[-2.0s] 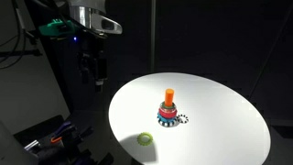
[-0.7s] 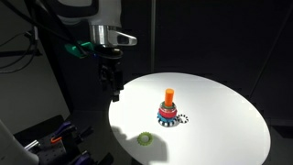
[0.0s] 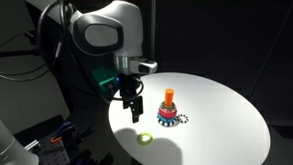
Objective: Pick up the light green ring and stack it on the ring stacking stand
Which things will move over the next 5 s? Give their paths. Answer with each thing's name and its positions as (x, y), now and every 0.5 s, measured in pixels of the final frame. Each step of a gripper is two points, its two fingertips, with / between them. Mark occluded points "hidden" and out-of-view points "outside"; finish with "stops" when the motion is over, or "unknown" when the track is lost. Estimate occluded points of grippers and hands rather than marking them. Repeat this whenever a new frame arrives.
gripper: (134, 122)/(126, 109) (142, 129)/(134, 115) (141, 130)/(134, 116) (144, 135)/(137, 121) (148, 138)/(141, 124) (152, 138)/(146, 124) (151, 140)/(145, 127) (150, 142)/(144, 128) (150, 143)/(144, 129) (150, 144)/(144, 130) (151, 145)/(145, 131)

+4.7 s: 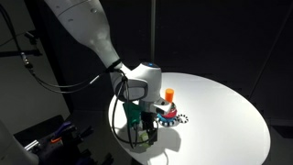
light green ring: (145, 139) (145, 139) (145, 138) (147, 137) (150, 136) (155, 128) (160, 118) (165, 108) (168, 101) (170, 95) (171, 92)
gripper: (151, 145)/(145, 130) (151, 146)/(145, 131) (150, 146)/(145, 132) (151, 145)/(146, 134) (155, 142)/(151, 131) (160, 135)/(155, 123) (164, 124)/(159, 113) (171, 113)/(165, 103) (174, 105)/(168, 96) (176, 100)/(170, 92) (177, 96)/(171, 88)

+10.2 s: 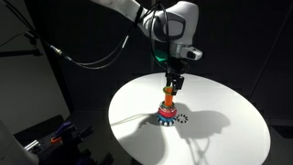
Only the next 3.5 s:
light green ring: (168, 91) (168, 99) (168, 103) stops
gripper: (173, 95)/(168, 88) (174, 96)/(169, 89) (174, 97)/(168, 88) (173, 97)/(165, 88) (171, 94)/(162, 85) (167, 87)/(157, 79) (158, 81)/(147, 73) (148, 80)/(136, 73)

